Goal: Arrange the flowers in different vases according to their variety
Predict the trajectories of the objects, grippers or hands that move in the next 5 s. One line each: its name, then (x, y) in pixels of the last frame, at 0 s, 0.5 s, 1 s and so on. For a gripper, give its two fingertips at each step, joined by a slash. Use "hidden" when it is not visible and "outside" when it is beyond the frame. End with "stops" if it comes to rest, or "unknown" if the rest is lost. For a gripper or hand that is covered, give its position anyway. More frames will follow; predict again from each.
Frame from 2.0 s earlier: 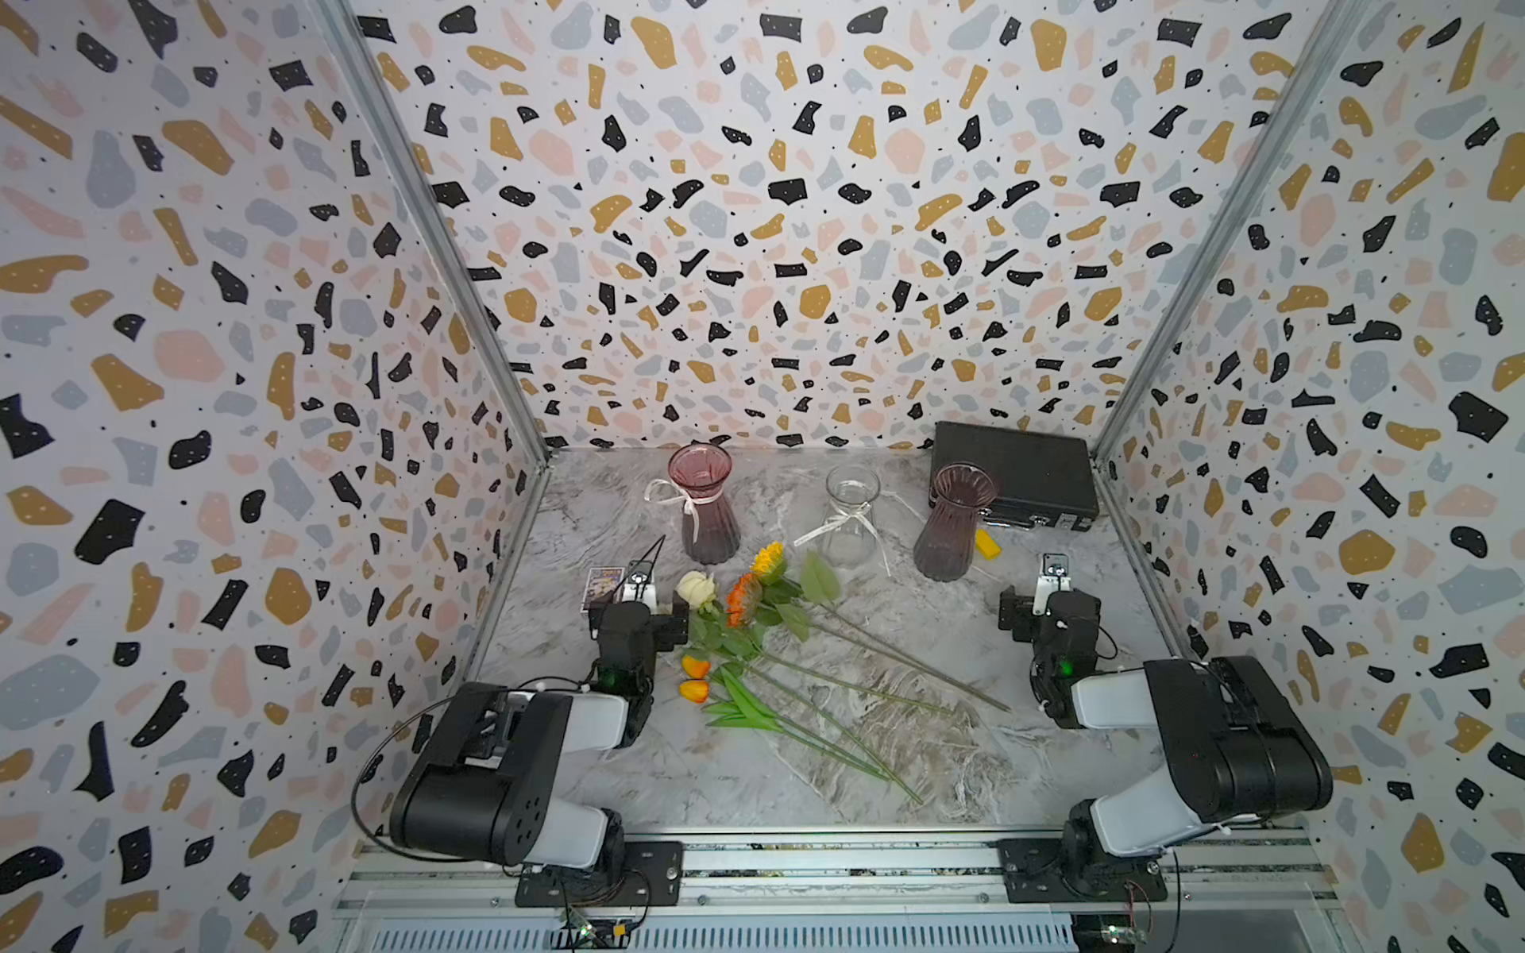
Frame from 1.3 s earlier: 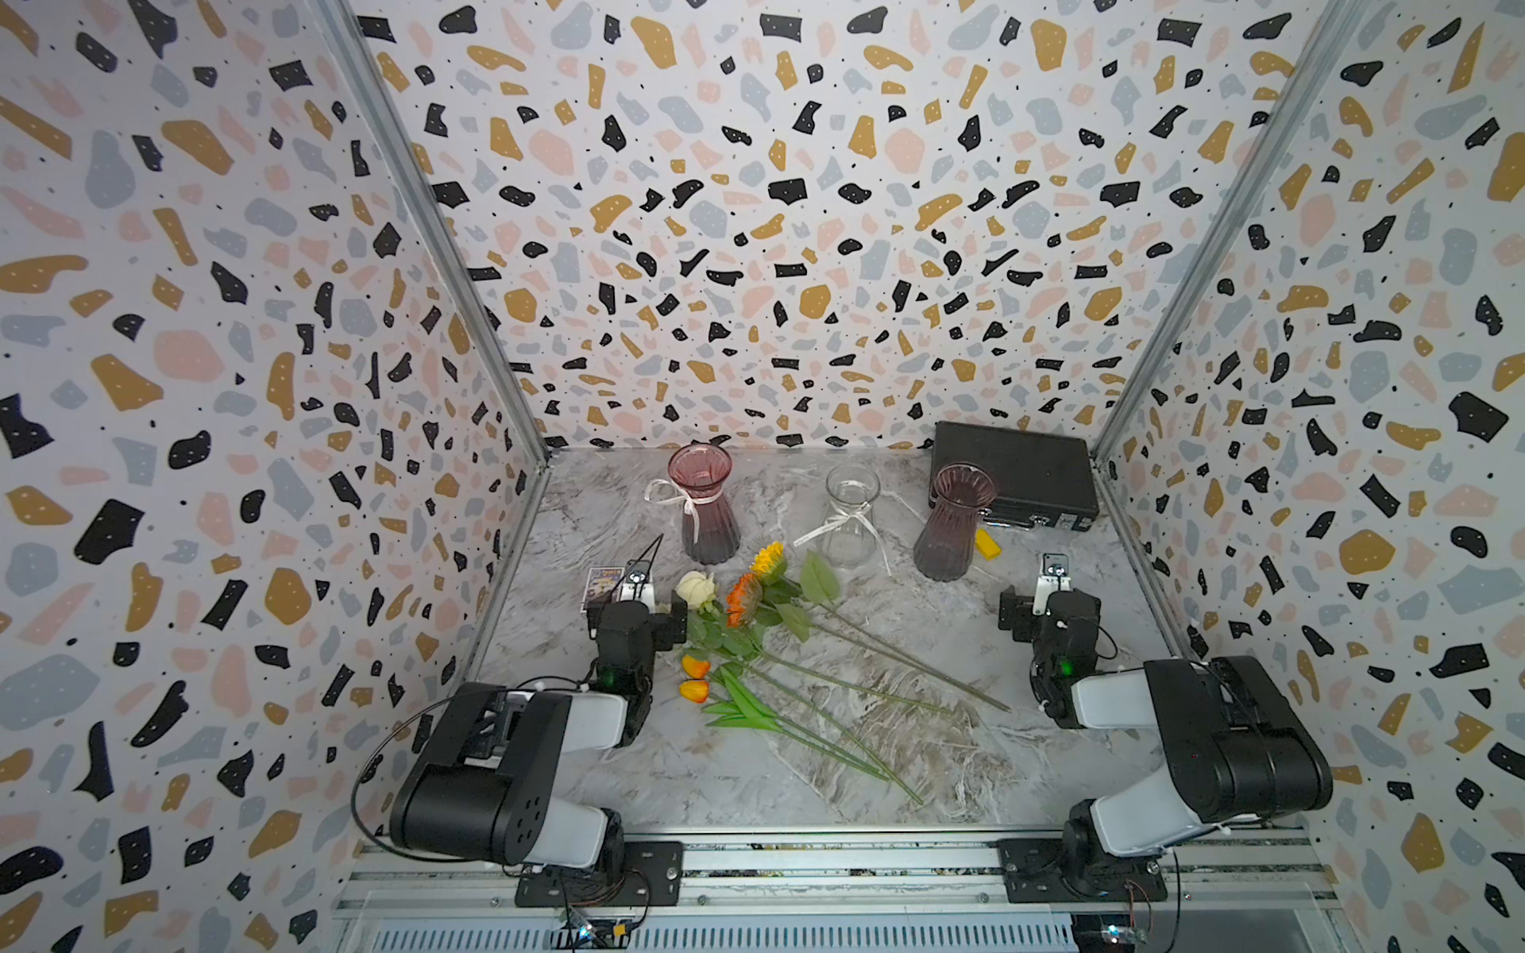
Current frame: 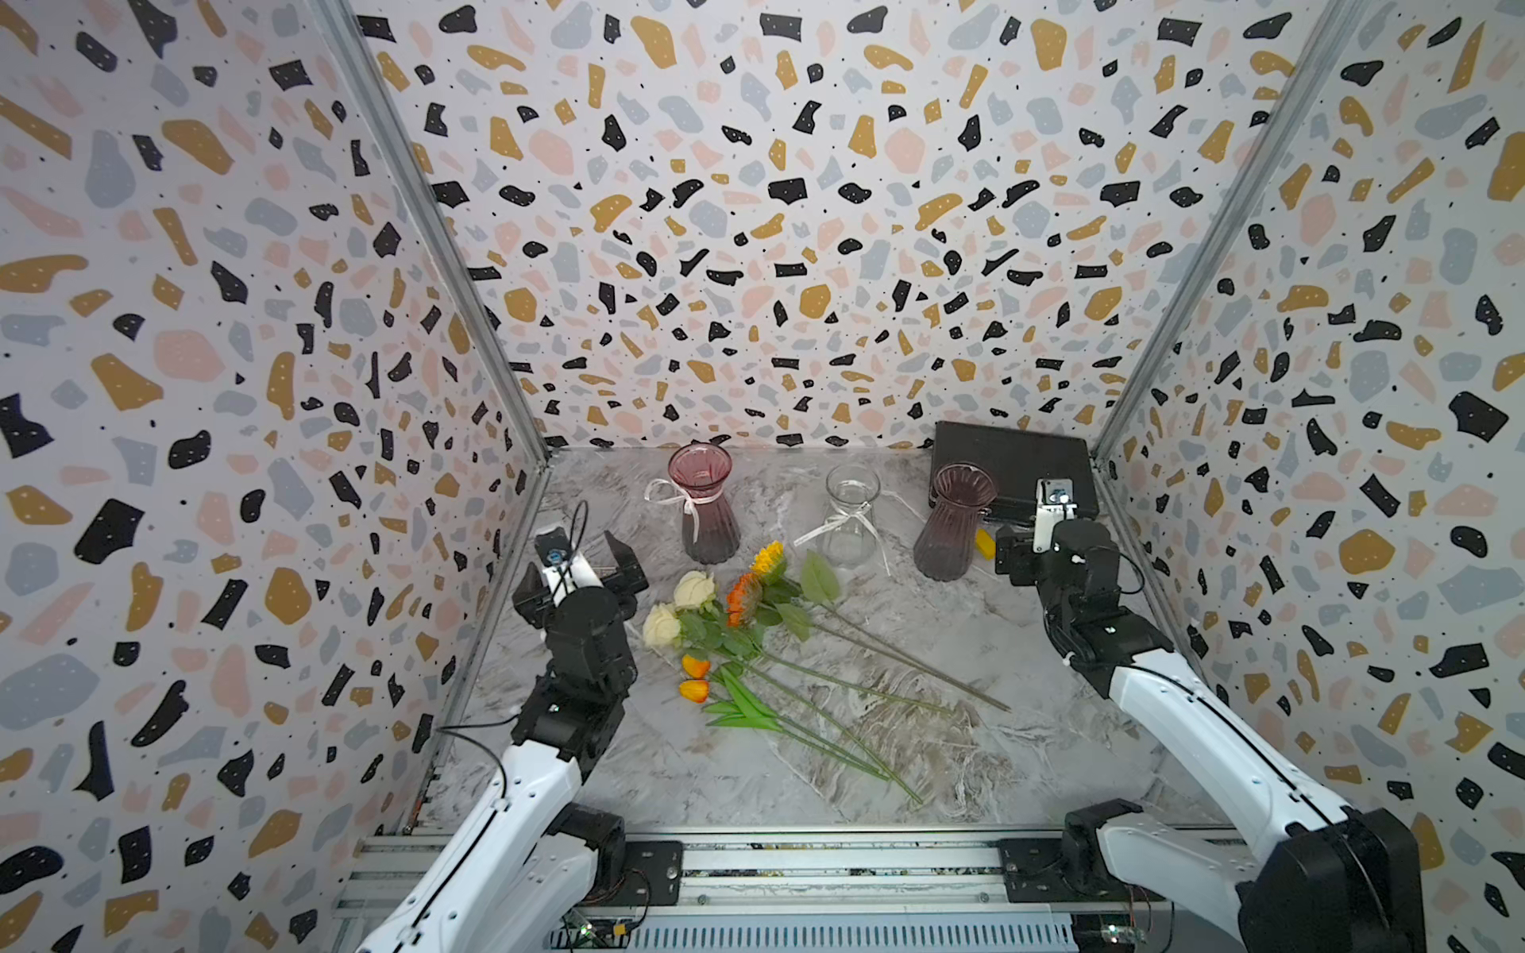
yellow sunflower: (853, 622) (853, 622) (853, 622) (852, 623) (851, 625) (851, 627) (868, 581) (885, 535) (917, 468) (994, 342) (1022, 294)
robot's left gripper: (536, 564)/(606, 534) (555, 595)/(632, 578) (592, 638)/(664, 626) (599, 644)/(668, 630) (590, 645)/(661, 631) (589, 649)/(660, 636) (583, 654)/(655, 641) (579, 655)/(651, 642) (605, 634)/(672, 629) (630, 632)/(693, 638) (644, 627)/(704, 637)
robot's right gripper: (1011, 528)/(1073, 529) (896, 594)/(948, 562) (864, 648)/(895, 614) (846, 629)/(869, 600) (832, 635)/(851, 610) (828, 626)/(835, 615) (832, 618)/(834, 616) (849, 577)/(850, 576) (901, 486)/(902, 485) (1004, 342)/(1007, 342) (1011, 299)/(1013, 299)

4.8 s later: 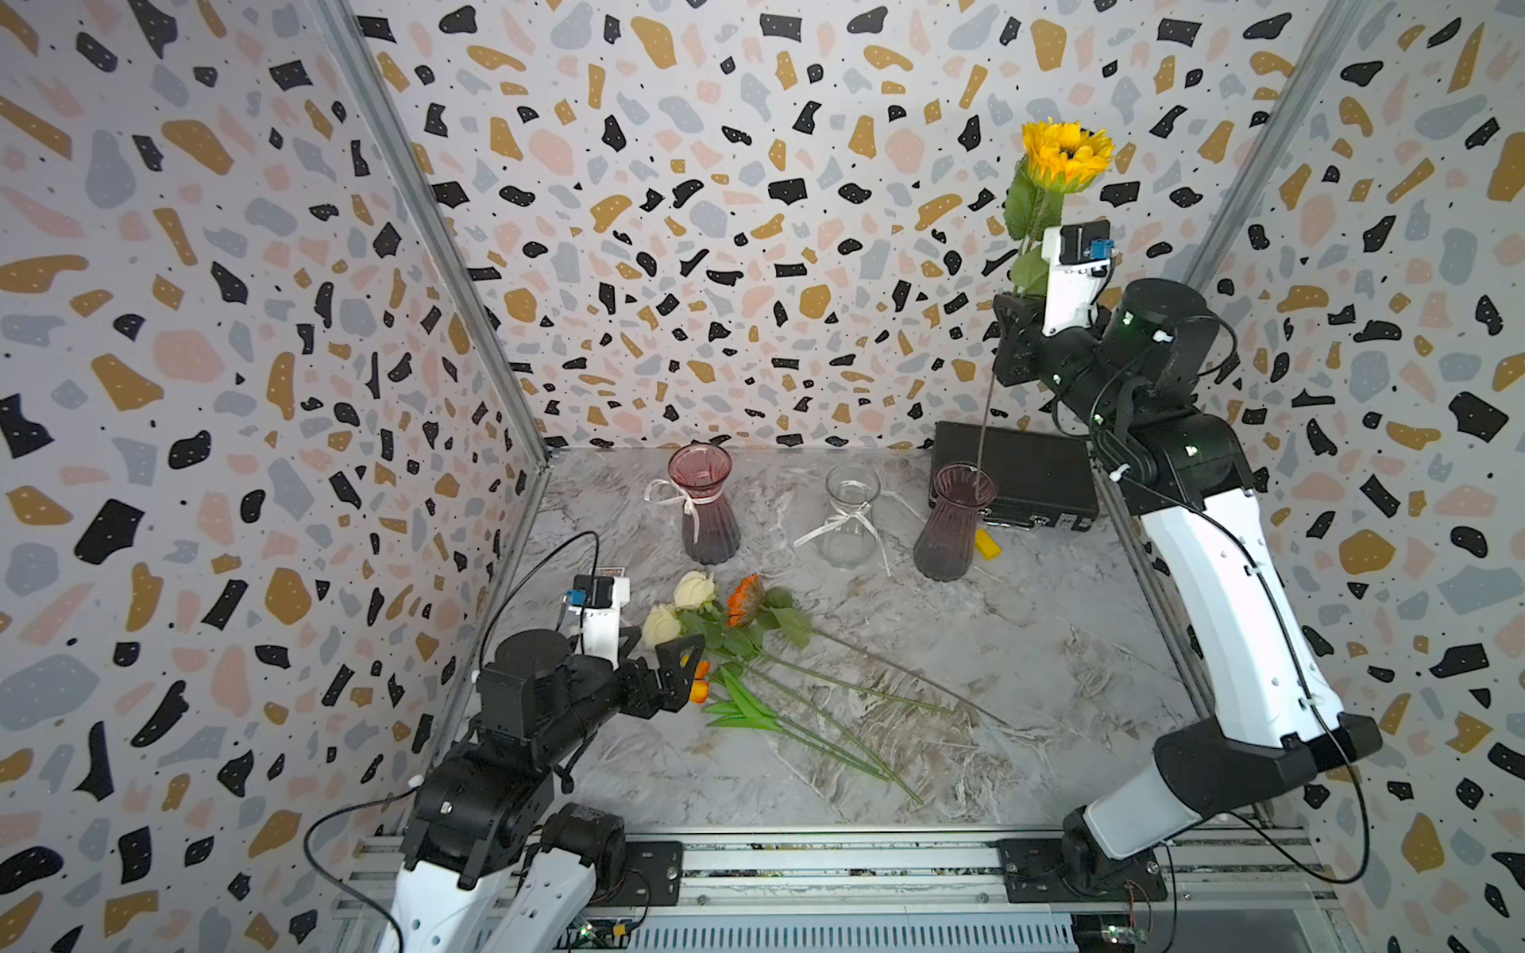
yellow sunflower: (1022, 291) (1022, 298) (983, 395) (979, 419) (991, 422) stops
robot's left gripper: (643, 630)/(702, 639) (645, 625)/(705, 636) (647, 625)/(706, 637) (647, 629)/(707, 639) (647, 629)/(707, 640) (646, 633)/(705, 645) (634, 629)/(697, 640) (626, 631)/(691, 643) (636, 642)/(698, 658) (658, 640)/(714, 672) (648, 635)/(706, 677)
robot's right gripper: (1011, 303)/(1013, 303) (1010, 298)/(1012, 298) (969, 401)/(971, 401) (969, 416)/(977, 415) (951, 425)/(995, 421) (959, 427)/(1012, 420) (890, 533)/(935, 505) (842, 661)/(869, 628) (820, 659)/(843, 630) (811, 655)/(832, 626) (800, 648)/(816, 625)

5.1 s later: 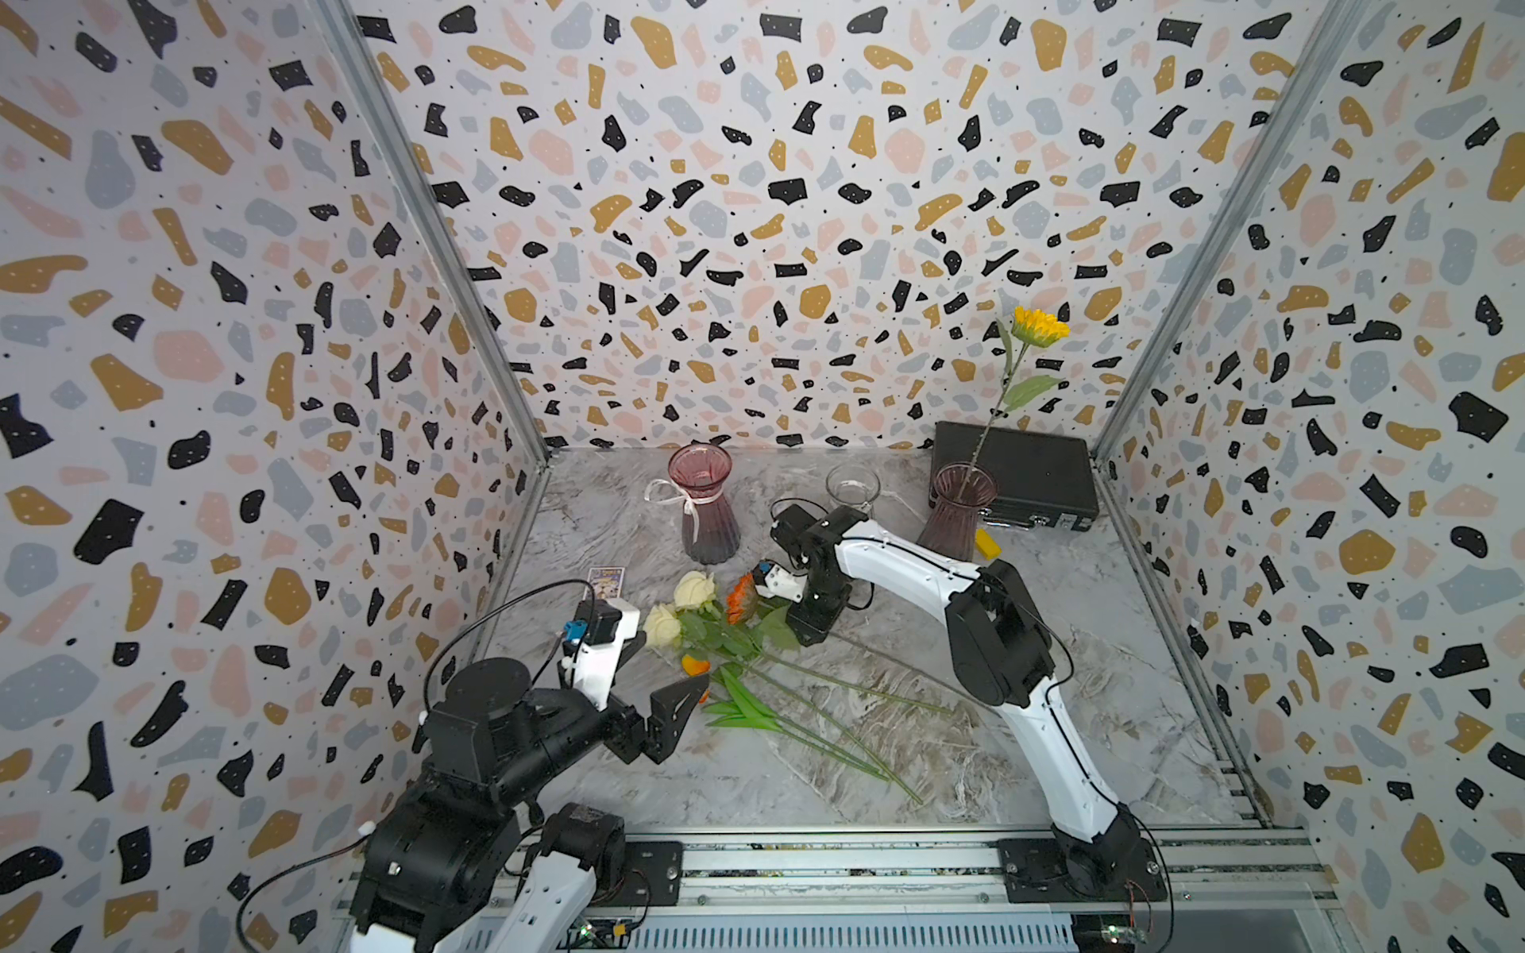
orange gerbera: (841, 639) (834, 636) (870, 615) (893, 507) (940, 411) (984, 319) (1000, 285) (974, 350) (954, 404) (955, 418) (954, 424)
robot's right gripper: (800, 644)/(813, 626) (805, 629)/(806, 628) (844, 607)/(845, 606) (889, 500)/(891, 498) (949, 380)/(951, 379) (994, 304)/(997, 304) (1020, 260)/(1022, 260) (980, 325)/(982, 325) (967, 387)/(969, 387) (967, 413)/(969, 413) (952, 425)/(982, 420)

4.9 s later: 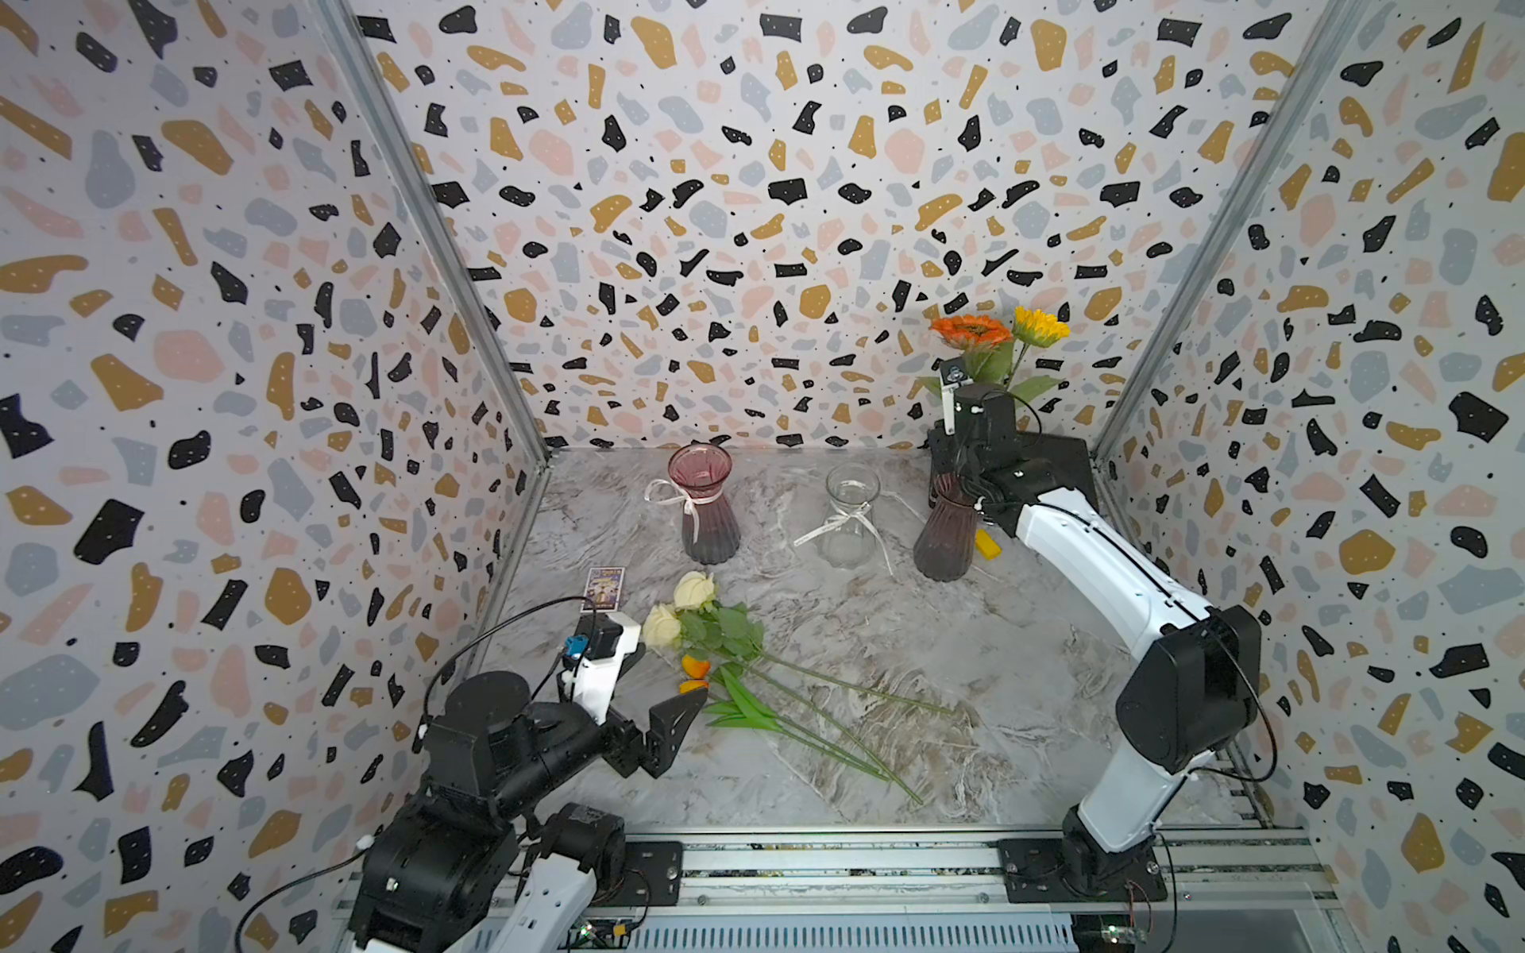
cream rose: (784, 655) (784, 655) (784, 655) (784, 655) (784, 655) (784, 655) (784, 655) (790, 626) (804, 552) (819, 478) (836, 405)
robot's right gripper: (956, 423)/(977, 419) (943, 434)/(998, 425) (896, 483)/(951, 456) (813, 647)/(844, 607) (739, 668)/(764, 636) (742, 653)/(758, 628) (750, 644)/(750, 643) (763, 629)/(764, 628) (782, 583)/(783, 582) (816, 454)/(817, 454) (818, 378)/(819, 377)

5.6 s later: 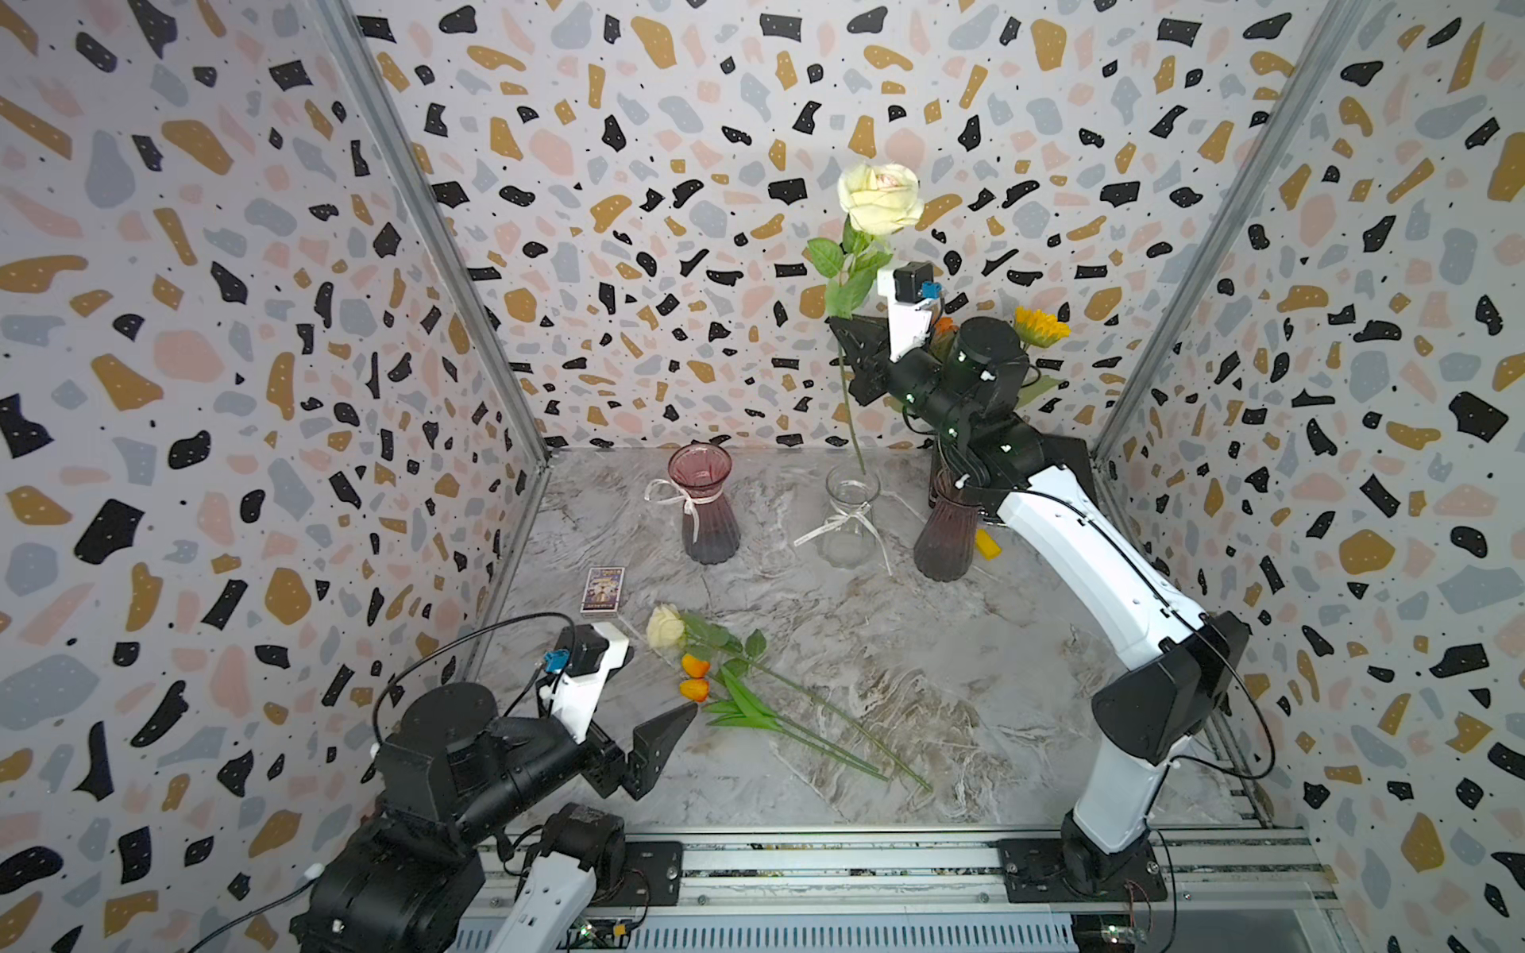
cream rose: (858, 317) (841, 369) (846, 407) (839, 412) (828, 413) (818, 414) stops
cream rose: (774, 677) (774, 677) (774, 677) (774, 677) (774, 677) (774, 677) (774, 677) (774, 677) (774, 677) (774, 675) (779, 643)
robot's right gripper: (846, 323)/(847, 322) (832, 367)/(833, 367) (835, 411)/(836, 410) (824, 424)/(843, 417) (827, 448)/(855, 438) (825, 519)/(852, 497) (812, 686)/(829, 662) (775, 702)/(790, 681) (750, 686)/(764, 668) (755, 679)/(756, 678) (768, 659)/(768, 658)

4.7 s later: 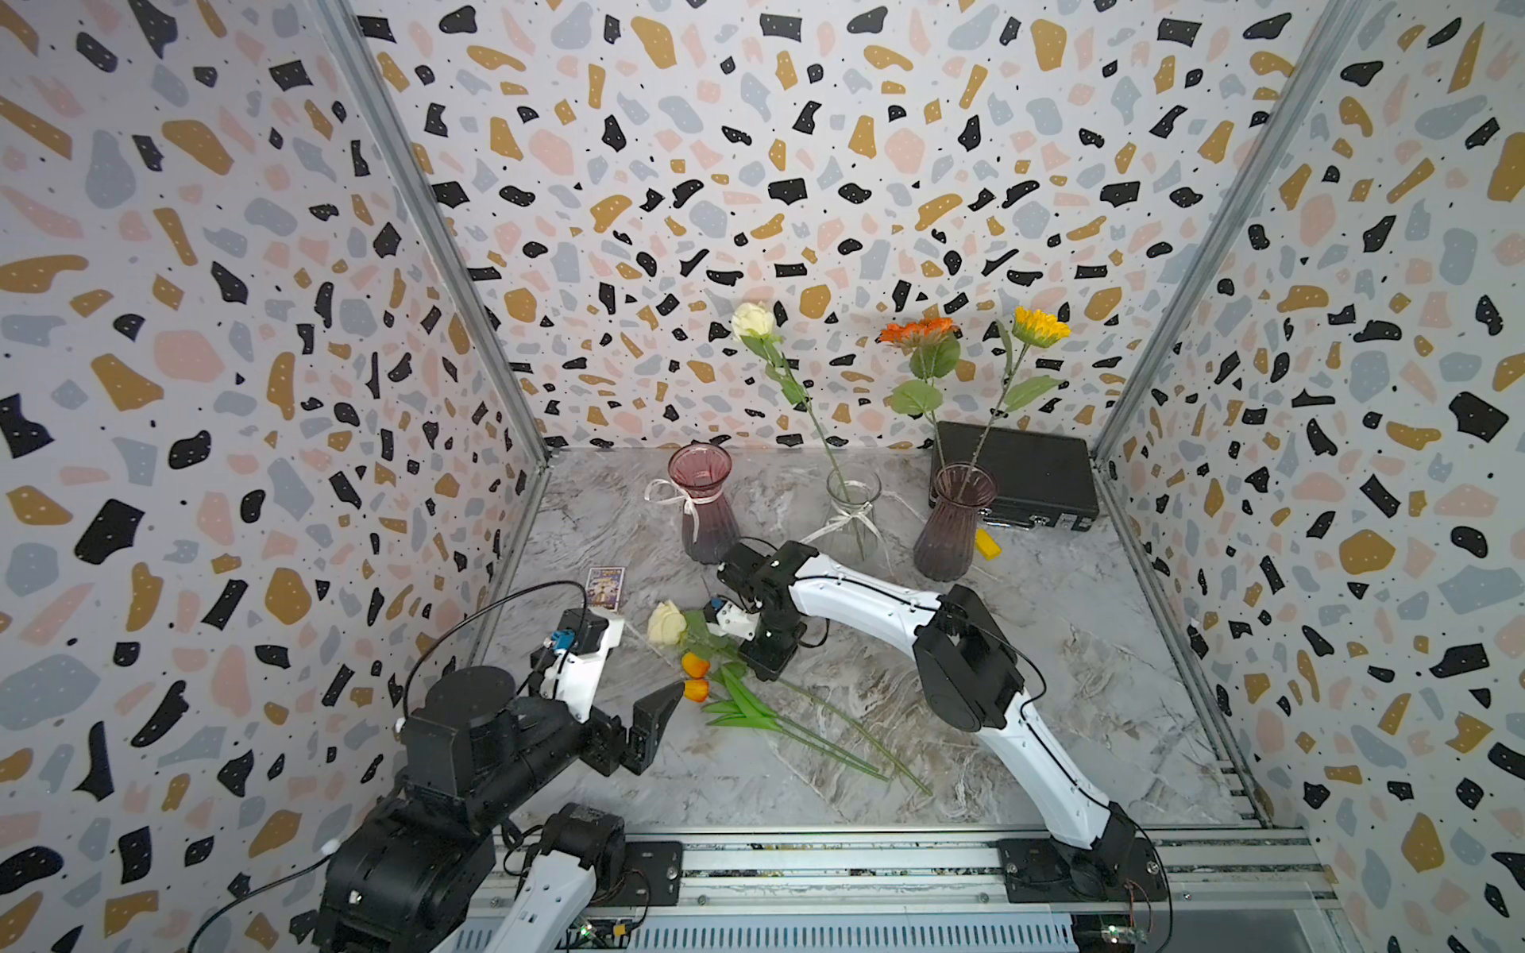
cream rose: (774, 674) (782, 623) (793, 498) (829, 336) (848, 300) (841, 345) (834, 391) stops
robot's right gripper: (757, 679)/(757, 678) (775, 624)/(776, 623) (798, 501)/(799, 500) (849, 350)/(851, 350) (865, 313)/(867, 313) (864, 323)/(866, 323) (845, 386)/(846, 385) (841, 413)/(842, 413) (835, 421)/(849, 416) (833, 456)/(859, 444) (834, 489)/(864, 470)

